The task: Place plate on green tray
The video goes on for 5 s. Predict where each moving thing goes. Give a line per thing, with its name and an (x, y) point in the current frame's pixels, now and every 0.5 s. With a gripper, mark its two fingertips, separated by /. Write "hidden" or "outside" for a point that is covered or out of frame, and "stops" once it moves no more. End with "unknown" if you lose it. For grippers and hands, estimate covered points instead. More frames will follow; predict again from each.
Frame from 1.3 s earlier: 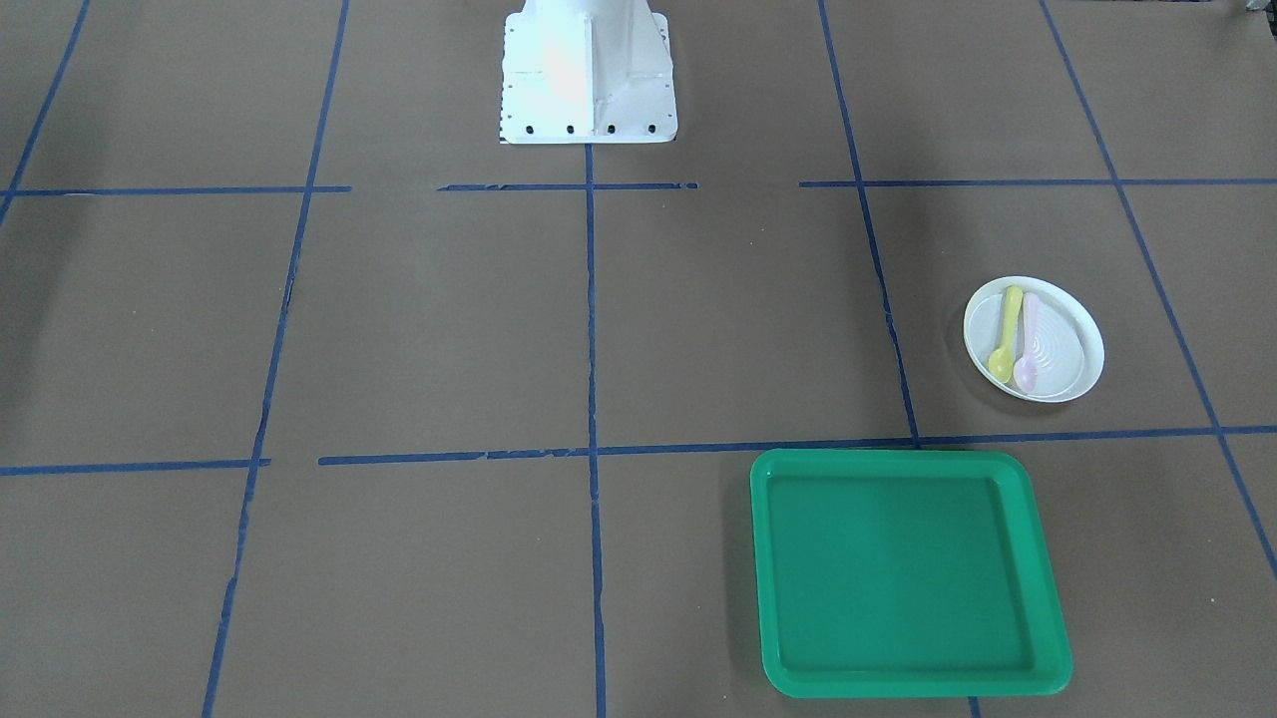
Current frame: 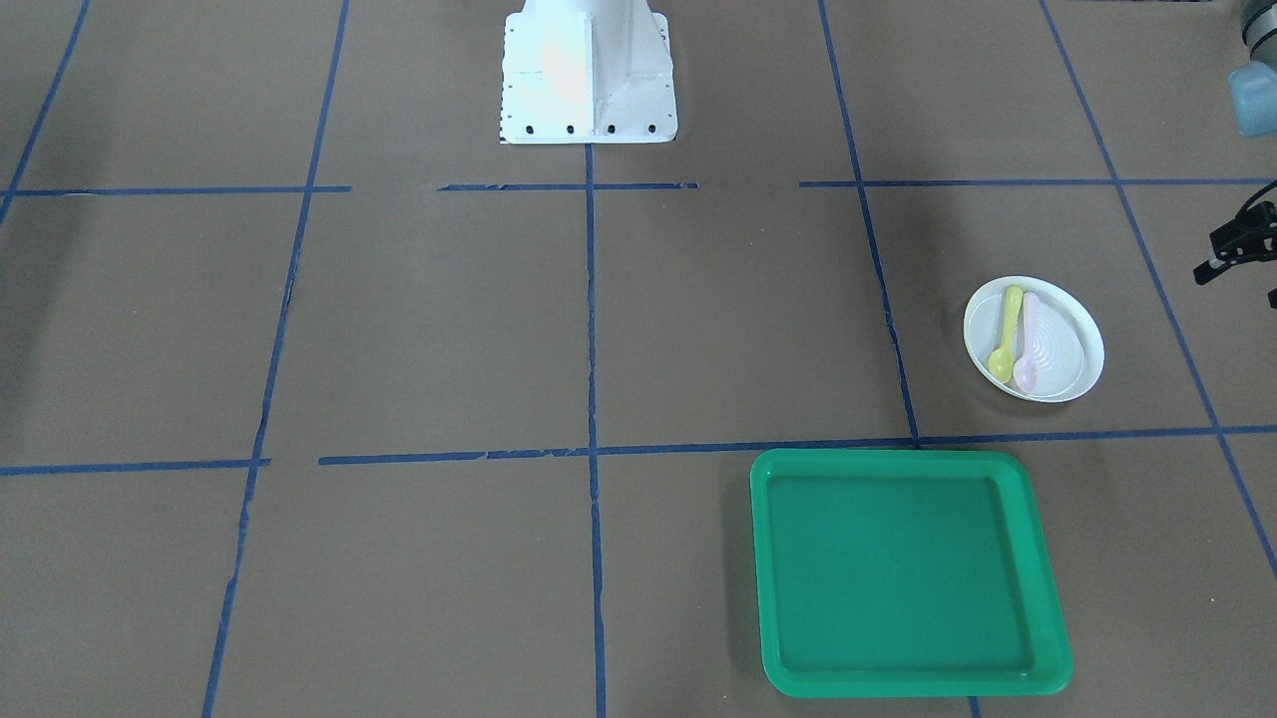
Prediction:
white round plate: (1034, 339) (1034, 339) (1034, 339) (1034, 339) (1003, 354) (964, 372) (926, 391) (924, 529) (909, 537) (895, 545) (886, 550)
yellow plastic spoon: (1006, 337) (1006, 337) (1006, 337) (1006, 337) (975, 353) (937, 374) (898, 395) (896, 537) (882, 545) (868, 553) (860, 558)
pink plastic spoon: (1028, 345) (1028, 345) (1028, 345) (1028, 345) (998, 361) (961, 381) (924, 401) (926, 535) (910, 542) (895, 550) (886, 554)
robot's left gripper: (1269, 303)/(1201, 280) (1188, 347)/(1125, 334) (1145, 349)/(1085, 338) (1114, 349)/(1071, 340) (1084, 344)/(1083, 344) (1043, 323)/(1042, 323) (994, 385)/(993, 385) (992, 500)/(991, 500) (959, 521)/(958, 521) (967, 502)/(934, 516) (1058, 435)/(1008, 444)

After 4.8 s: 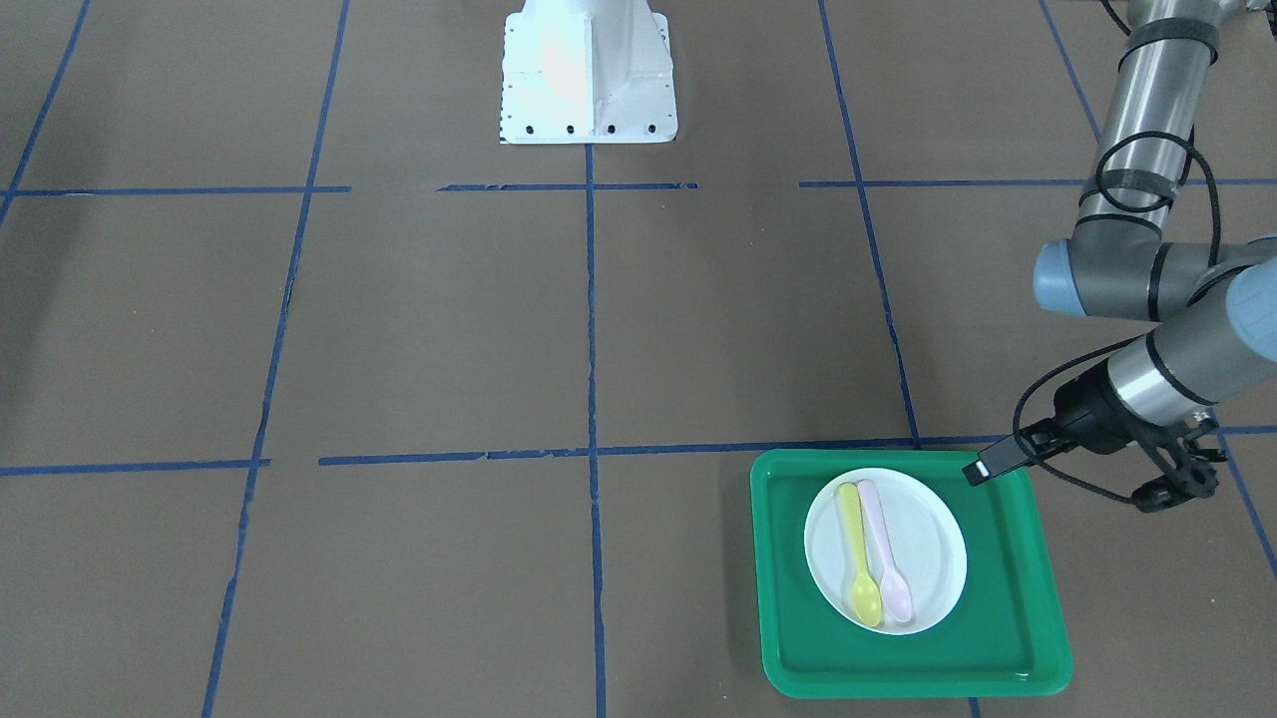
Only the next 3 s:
robot's left gripper: (1016, 462)/(967, 478) (1160, 392)/(1099, 391) outside/(1267, 299) outside outside stops

